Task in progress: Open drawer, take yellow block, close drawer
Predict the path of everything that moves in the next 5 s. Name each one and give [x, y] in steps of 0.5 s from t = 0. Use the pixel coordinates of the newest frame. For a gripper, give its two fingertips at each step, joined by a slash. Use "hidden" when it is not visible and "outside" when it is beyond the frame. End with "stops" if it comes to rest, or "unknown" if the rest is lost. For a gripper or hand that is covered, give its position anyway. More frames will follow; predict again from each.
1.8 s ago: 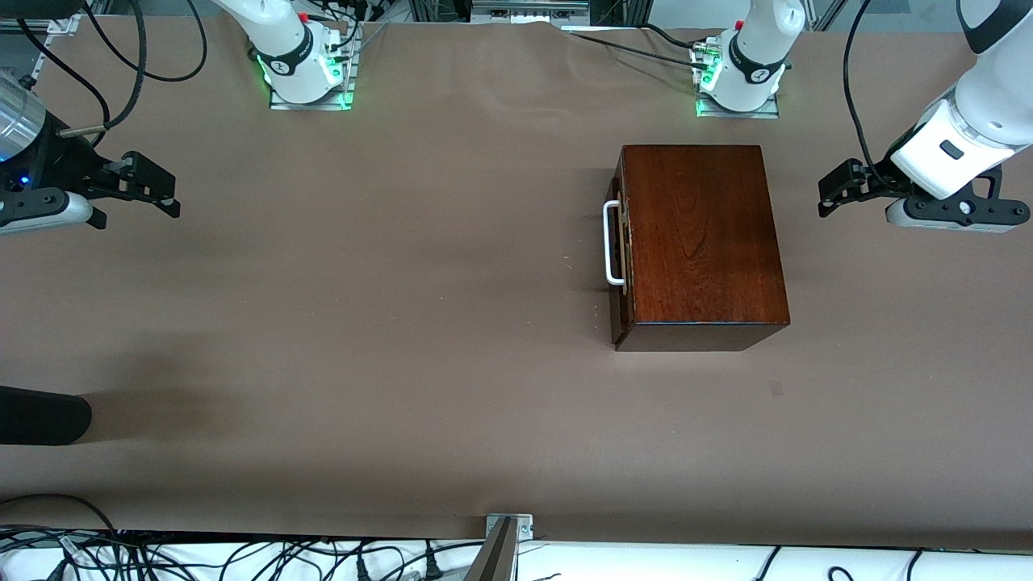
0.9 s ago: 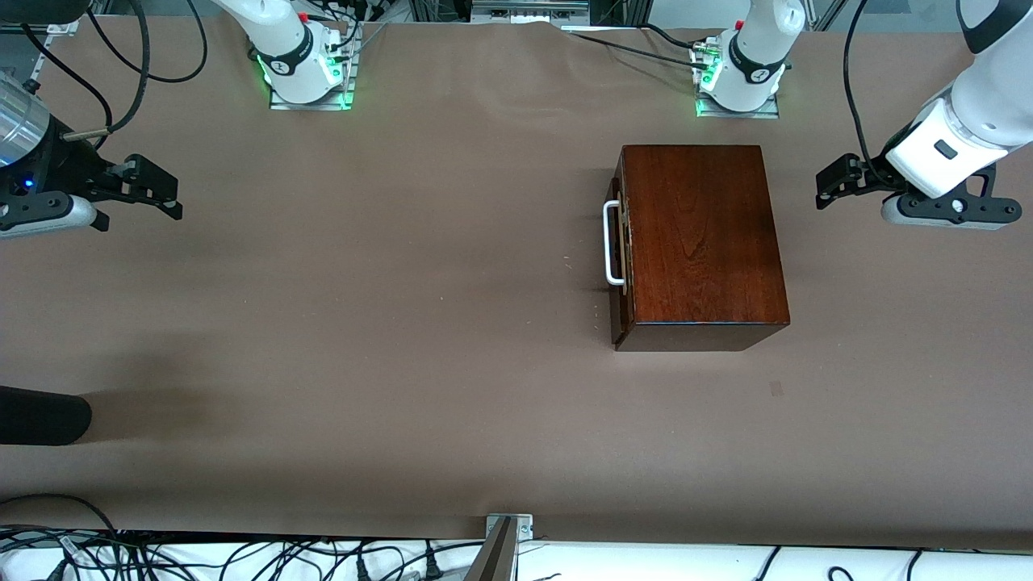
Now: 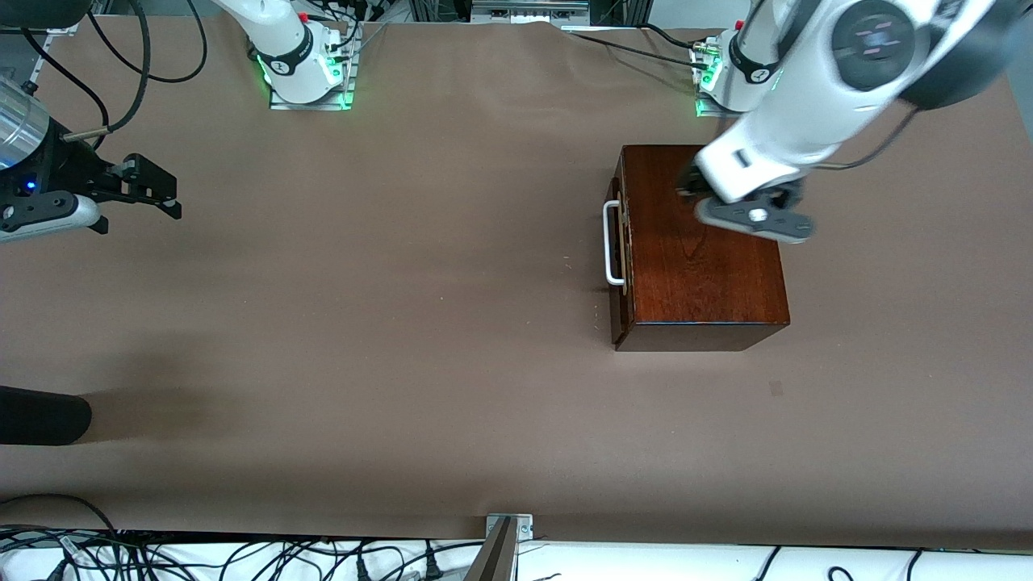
wooden drawer with white handle: [691, 245] [691, 245] [691, 245] [689, 245] [676, 245] [663, 245] [648, 245] [633, 245] stops
robot's left gripper: [690, 196]/[749, 210] [582, 215]/[635, 222] [571, 220]/[618, 222] [578, 230]/[622, 233] [569, 236]/[612, 239] [554, 239]/[597, 241] [527, 239]/[570, 238] [507, 238]/[550, 239] [503, 227]/[550, 226] [564, 229]/[618, 229] [703, 249]/[765, 254]

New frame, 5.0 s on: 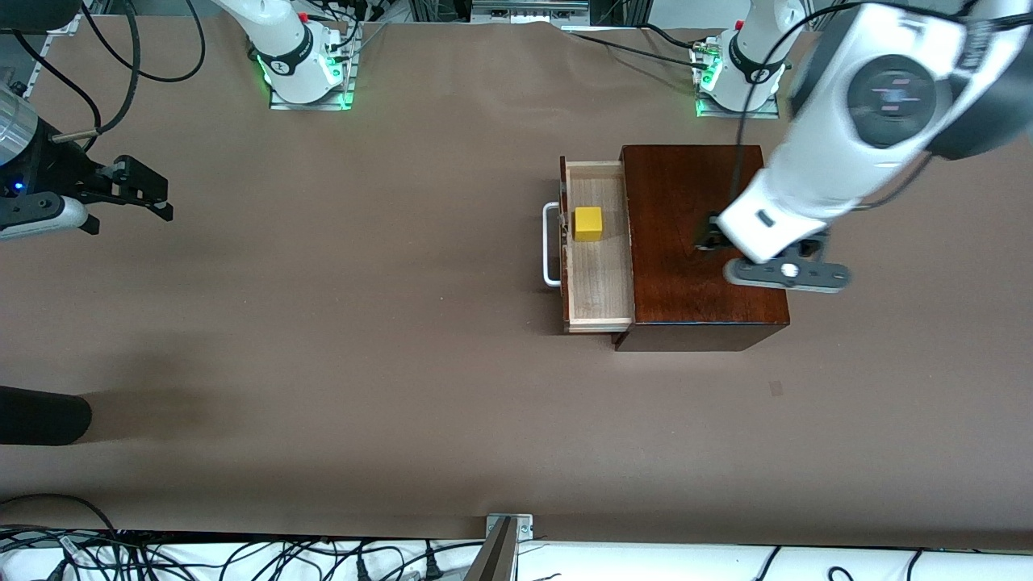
yellow block: [587, 223] [587, 223] [587, 223] [587, 223] [587, 223] [587, 223] [587, 223] [587, 223] [587, 223] [576, 214] [530, 218]
robot's left gripper: [709, 249]/[771, 254] [811, 226]/[875, 237] [816, 236]/[872, 244] [835, 224]/[898, 231] [829, 222]/[893, 229] [828, 218]/[892, 226] stops
robot's right gripper: [100, 227]/[168, 215] [155, 230]/[220, 211] [349, 197]/[395, 157] [504, 174]/[530, 129] [573, 199]/[584, 158] [586, 229]/[590, 190] [589, 231]/[592, 193] [590, 239]/[592, 201] [589, 242]/[591, 214] [590, 234]/[592, 211] [528, 234]/[539, 207]

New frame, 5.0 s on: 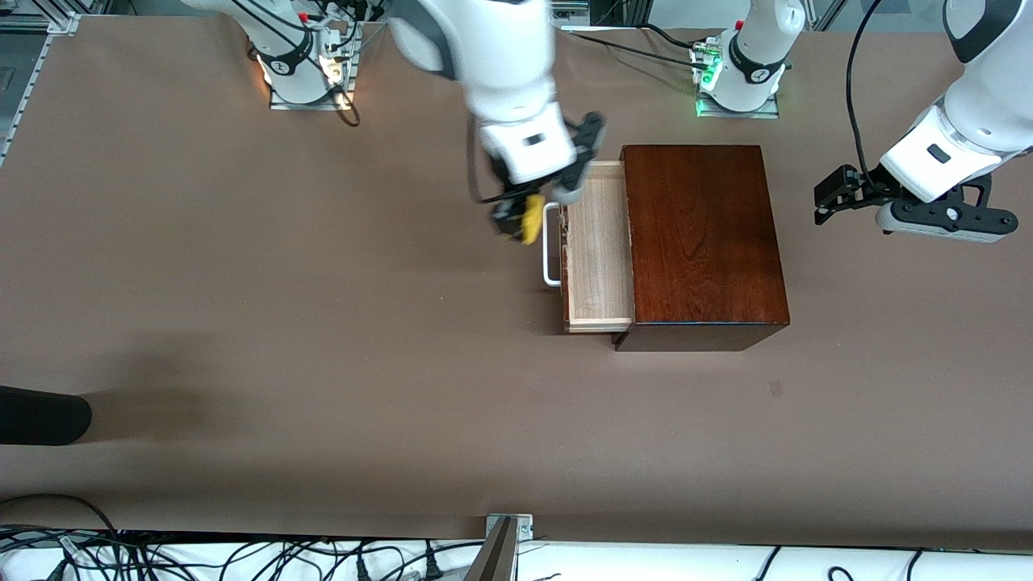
wooden drawer with white handle: [628, 245] [628, 245] [628, 245] [628, 245] [628, 245] [628, 245] [642, 245] [658, 245] [678, 245] [691, 245] [691, 245]
yellow block: [525, 220] [326, 272] [267, 275] [283, 276] [298, 277] stops
robot's left gripper: [821, 217]/[885, 226] [811, 211]/[876, 222] [725, 191]/[785, 212] [593, 178]/[635, 213] [519, 169]/[551, 209] [517, 210]/[524, 256] [547, 225]/[541, 269] [569, 223]/[564, 268] [605, 223]/[605, 269] [605, 224]/[605, 271] [613, 212]/[619, 264]
robot's right gripper: [518, 238]/[531, 211] [310, 289]/[340, 263] [240, 281]/[271, 268] [273, 282]/[299, 276] [286, 285]/[310, 282] [289, 285]/[312, 284] [268, 286]/[310, 283] [205, 260]/[258, 253] [145, 213]/[208, 198] [119, 203]/[182, 189] [111, 203]/[175, 190]

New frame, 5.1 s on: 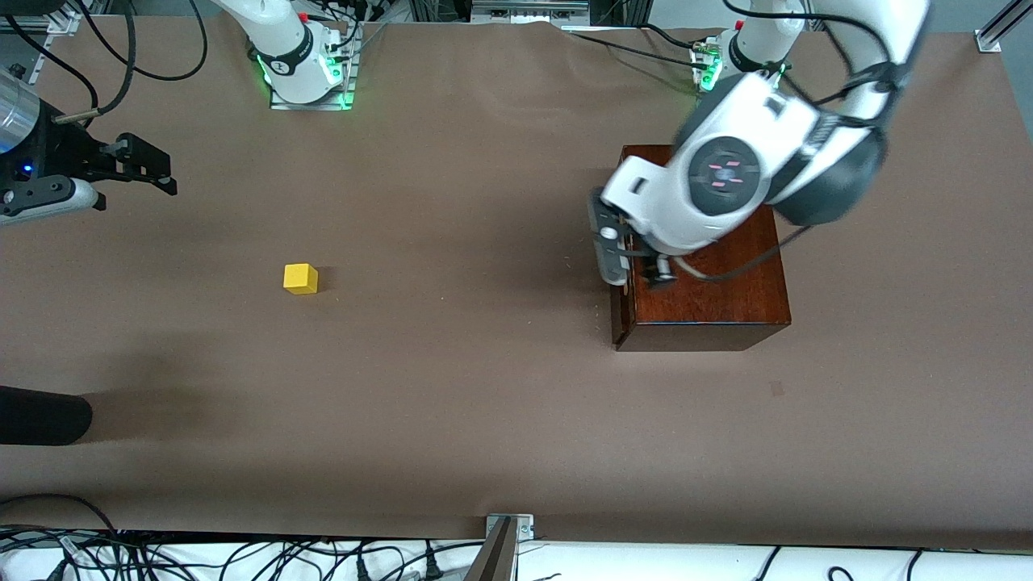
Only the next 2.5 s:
robot's left gripper: [634, 218]/[644, 272] [752, 218]/[779, 274] [820, 213]/[882, 245] [825, 194]/[893, 202] [828, 195]/[895, 202] unknown

